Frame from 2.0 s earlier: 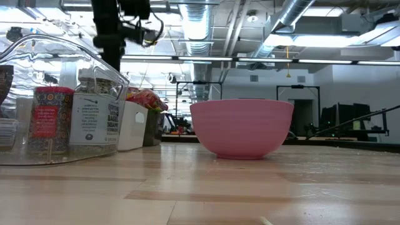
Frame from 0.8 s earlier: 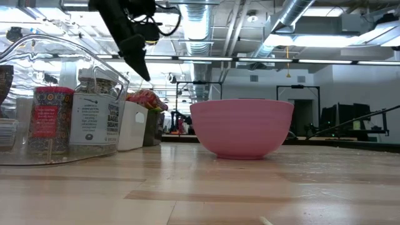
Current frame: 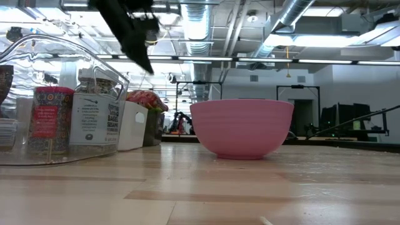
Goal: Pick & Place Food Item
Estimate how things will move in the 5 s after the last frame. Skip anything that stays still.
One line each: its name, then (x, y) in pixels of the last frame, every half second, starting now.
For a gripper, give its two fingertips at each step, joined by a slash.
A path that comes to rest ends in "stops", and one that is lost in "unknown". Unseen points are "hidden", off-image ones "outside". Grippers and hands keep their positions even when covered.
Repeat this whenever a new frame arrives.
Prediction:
robot's left gripper: (153, 74)/(153, 74) (143, 12)/(143, 12) (118, 49)/(118, 49) (108, 39)/(108, 39) (106, 39)/(106, 39) (111, 44)/(111, 44) (117, 50)/(117, 50) (116, 51)/(116, 51) (114, 47)/(114, 47) stops
robot's right gripper: outside outside outside outside outside/(338, 2) (345, 8)/(326, 24) (329, 25)/(316, 37) (331, 20)/(317, 32) (337, 31)/(322, 40) stops

